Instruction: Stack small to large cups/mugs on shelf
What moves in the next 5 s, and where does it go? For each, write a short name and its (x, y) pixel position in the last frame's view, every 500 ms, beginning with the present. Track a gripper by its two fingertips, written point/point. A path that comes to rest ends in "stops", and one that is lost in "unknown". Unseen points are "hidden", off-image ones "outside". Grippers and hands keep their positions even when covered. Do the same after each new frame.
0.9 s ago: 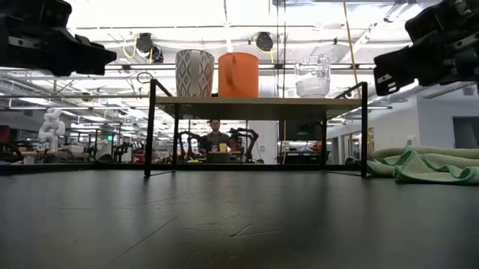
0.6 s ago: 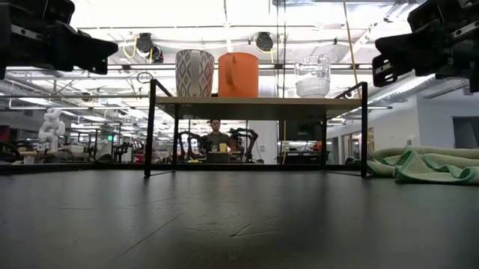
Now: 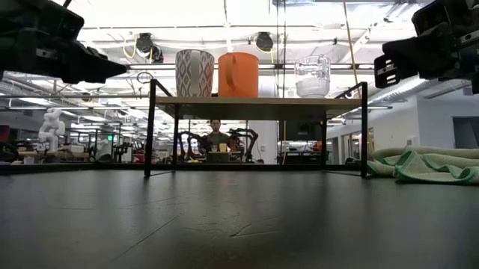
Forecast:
left gripper: (105, 79)/(127, 69) (105, 84)/(117, 69) (106, 86)/(115, 72) (104, 88)/(120, 78) stops
right gripper: (376, 78)/(382, 49) (378, 87)/(377, 67) (379, 87)/(376, 69) stops

